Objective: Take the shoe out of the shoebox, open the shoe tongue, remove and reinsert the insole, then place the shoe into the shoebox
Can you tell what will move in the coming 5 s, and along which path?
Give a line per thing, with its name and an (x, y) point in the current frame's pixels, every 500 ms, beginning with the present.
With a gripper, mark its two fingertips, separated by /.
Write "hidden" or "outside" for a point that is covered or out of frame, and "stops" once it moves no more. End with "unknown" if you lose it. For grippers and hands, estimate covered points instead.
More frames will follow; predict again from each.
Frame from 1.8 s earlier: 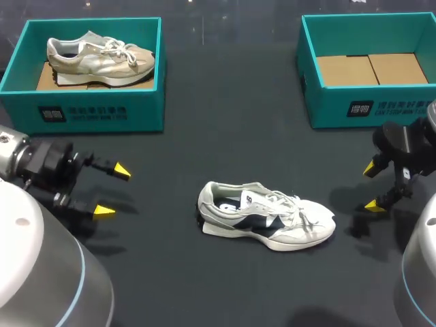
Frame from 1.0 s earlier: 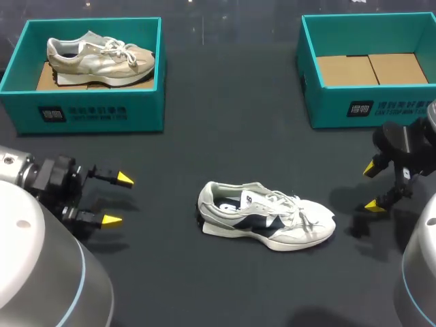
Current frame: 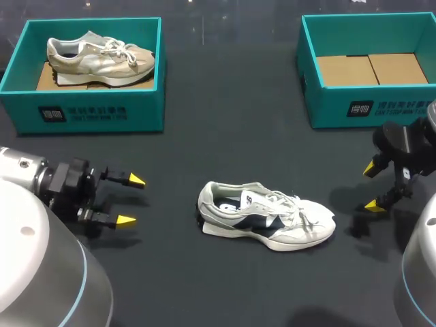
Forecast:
robot's left gripper: (143, 189)/(135, 221) (155, 189)/(146, 221) (168, 190)/(160, 221) (180, 189)/(172, 219) (192, 189)/(184, 219) (203, 192)/(194, 222) (210, 194)/(202, 224) (215, 194)/(207, 224) (221, 198)/(214, 227) (226, 198)/(220, 227) (229, 200)/(223, 228)

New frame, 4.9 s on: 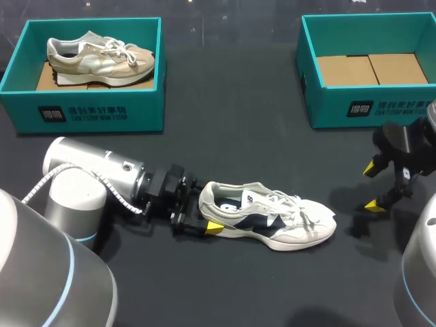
robot's right gripper: (368, 210)/(366, 179) (368, 210)/(366, 179) (368, 210)/(366, 179) (368, 210)/(366, 179) (347, 194)/(356, 168) (287, 187)/(317, 170) (274, 186)/(311, 171) (247, 183)/(289, 173) (225, 188)/(268, 182) (222, 194)/(263, 188) (229, 199)/(269, 191)

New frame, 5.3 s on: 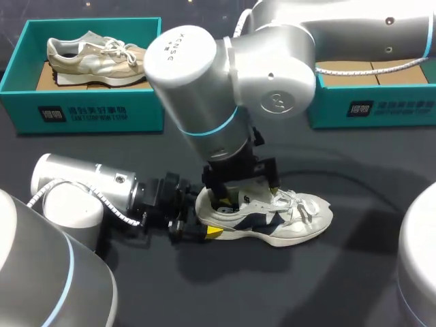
robot's right gripper: (231, 201)/(270, 193) (233, 208)/(270, 199) (239, 211)/(275, 200) (244, 210)/(280, 200) (255, 206)/(276, 200) (257, 203)/(272, 200) (266, 202)/(267, 201) (275, 201)/(276, 201) (281, 203)/(282, 203) (292, 202)/(293, 202) (299, 204)/(300, 204)

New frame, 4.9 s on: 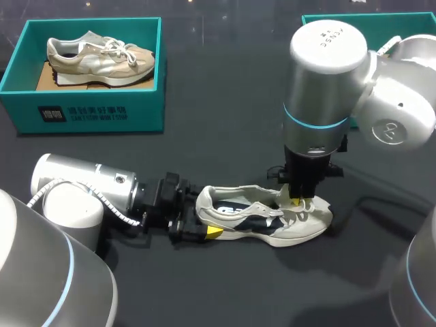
robot's right gripper: (297, 203)/(299, 203) (302, 209)/(304, 209) (303, 211)/(319, 211) (307, 200)/(326, 199) (305, 182)/(325, 178) (280, 164)/(299, 155) (249, 159)/(250, 158) (246, 179)/(246, 179) (245, 187)/(245, 187) (245, 191)/(245, 191) (226, 200)/(226, 200)

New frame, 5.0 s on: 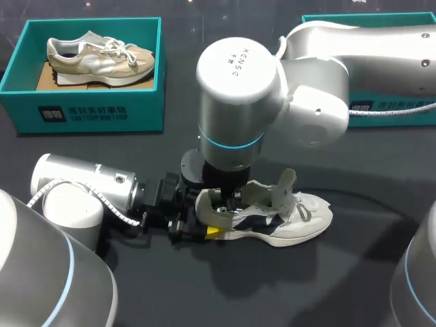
robot's right gripper: (226, 200)/(226, 200) (225, 207)/(225, 207) (237, 208)/(237, 208) (251, 207)/(251, 207) (256, 214)/(257, 204) (259, 221)/(259, 210) (258, 217)/(258, 216) (260, 214)/(260, 213) (260, 209)/(259, 208) (263, 205)/(263, 204) (265, 200)/(265, 199)

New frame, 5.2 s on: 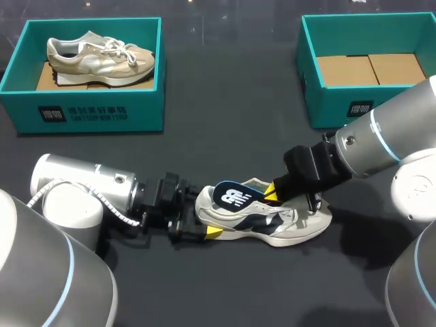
navy insole with white logo: (266, 208) (260, 207) (258, 207) (258, 207) (258, 207) (258, 207) (254, 207) (250, 208) stops
robot's right gripper: (267, 200)/(267, 199) (258, 199)/(258, 198) (255, 205)/(249, 188) (247, 207)/(241, 184) (238, 202)/(233, 183) (231, 201)/(226, 187) (229, 200)/(228, 199) (220, 198)/(219, 197) (230, 204)/(225, 195) (231, 205)/(227, 197) (227, 205)/(224, 199)

